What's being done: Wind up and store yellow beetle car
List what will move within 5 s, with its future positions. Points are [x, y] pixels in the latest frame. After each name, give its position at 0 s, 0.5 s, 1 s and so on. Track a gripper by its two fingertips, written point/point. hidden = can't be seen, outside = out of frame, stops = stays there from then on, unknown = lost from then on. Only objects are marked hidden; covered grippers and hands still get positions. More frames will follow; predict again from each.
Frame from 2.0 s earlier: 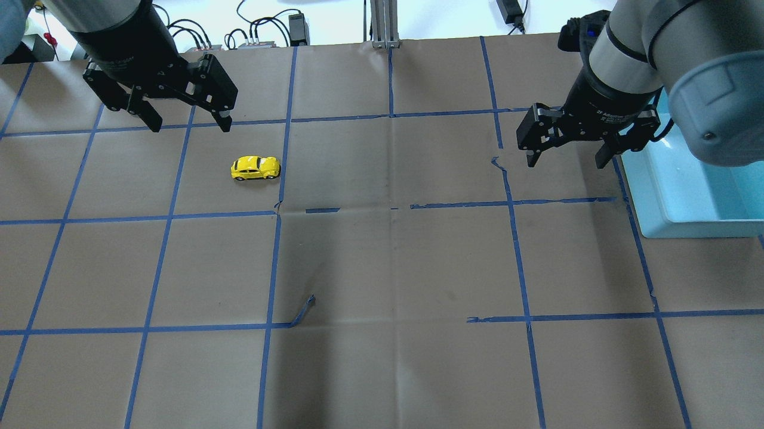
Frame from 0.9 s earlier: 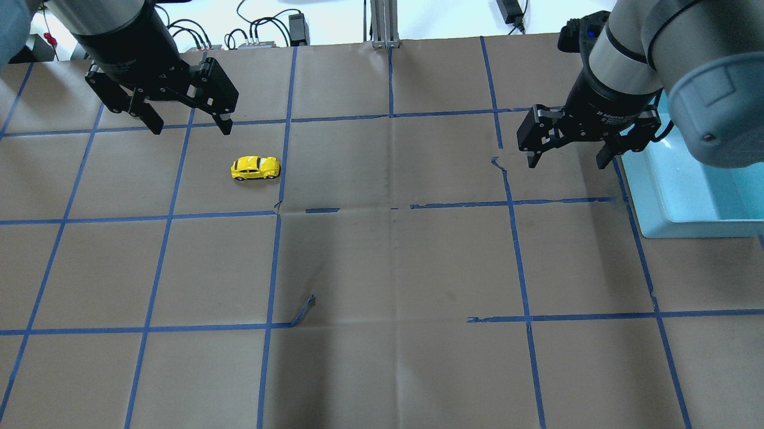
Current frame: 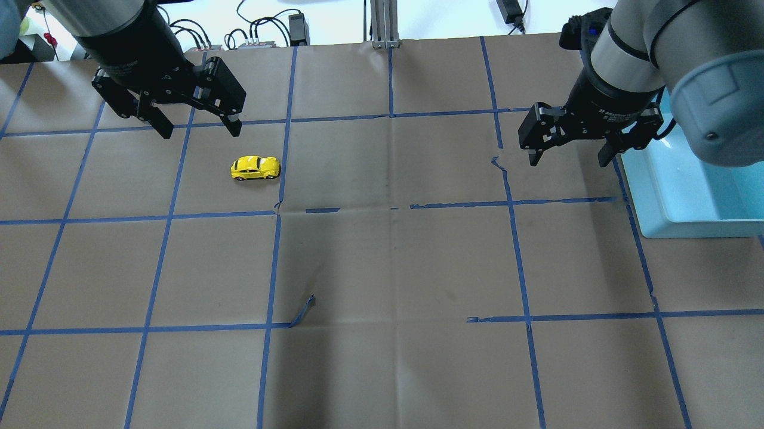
robot's left gripper: [174, 136]/[237, 133] [165, 141]/[229, 138] [167, 144]/[231, 138] [180, 144]/[239, 146] [217, 145]/[255, 168] [244, 136]/[255, 173] [250, 134]/[243, 172] [251, 145]/[244, 179] [250, 151]/[244, 184] [251, 157]/[248, 176] [257, 151]/[254, 168]

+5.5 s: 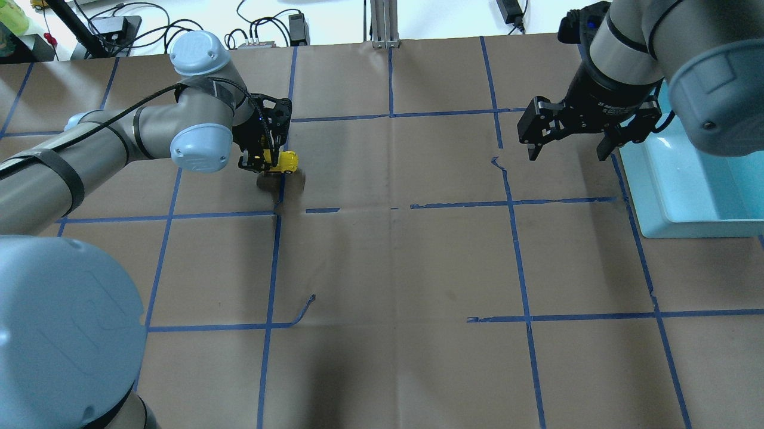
yellow beetle toy car: [273, 161] [270, 164] [266, 167] [264, 168] [256, 169] [248, 169] [243, 169] [237, 169] [234, 169] [232, 169] [251, 168]
robot's left gripper: [269, 152]/[266, 169] [267, 156]/[264, 173] [263, 158]/[260, 175] [259, 160]/[256, 176] [251, 160]/[248, 176] [244, 161]/[242, 177] [242, 160]/[239, 176] [232, 160]/[229, 176] [230, 160]/[227, 176] [225, 161]/[222, 177] [225, 158]/[221, 177]

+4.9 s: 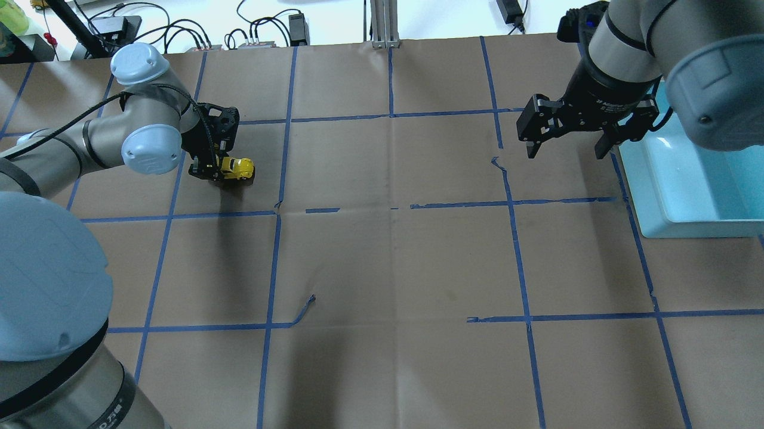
yellow beetle toy car: [230, 169] [320, 165] [410, 161] [494, 157] [519, 155] stops
robot's left gripper: [225, 160]/[221, 177] [223, 136]/[219, 171] [226, 110]/[244, 148] [210, 117]/[252, 141] [188, 130]/[246, 133] [182, 138]/[243, 138] stops
robot's right gripper: [533, 153]/[595, 154] [533, 153]/[596, 154] [534, 152]/[597, 153] [535, 151]/[597, 152] [534, 153]/[596, 152] [538, 162]/[592, 144] [547, 173]/[576, 132] [547, 150]/[554, 107] [533, 140]/[532, 102] [526, 147]/[521, 111] [534, 154]/[525, 120]

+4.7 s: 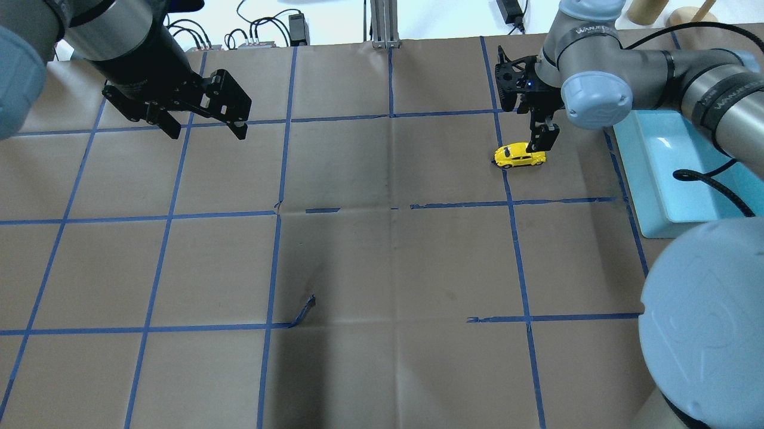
yellow beetle toy car: [519, 155] [519, 155] [519, 155] [521, 152] [533, 141] [578, 110] [675, 117] [710, 148] [699, 160] [699, 167] [699, 174]
robot's right gripper: [531, 150]/[524, 114] [534, 158]/[524, 124] [528, 167]/[520, 135] [529, 166]/[524, 141] [533, 152]/[530, 136] [584, 117]/[582, 99] [701, 129]/[696, 110] [723, 157]/[716, 139] [712, 166]/[709, 149] [700, 168]/[716, 159] [695, 175]/[716, 173]

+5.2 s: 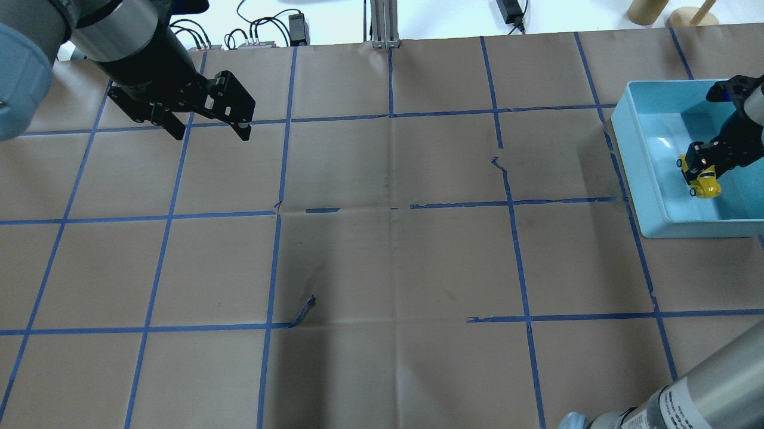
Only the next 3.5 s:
robot's right gripper: [694, 175]/[716, 174] [701, 160]/[747, 158] [693, 136]/[748, 135] [616, 104]/[679, 108] [525, 113]/[589, 118] [507, 132]/[569, 135] stops

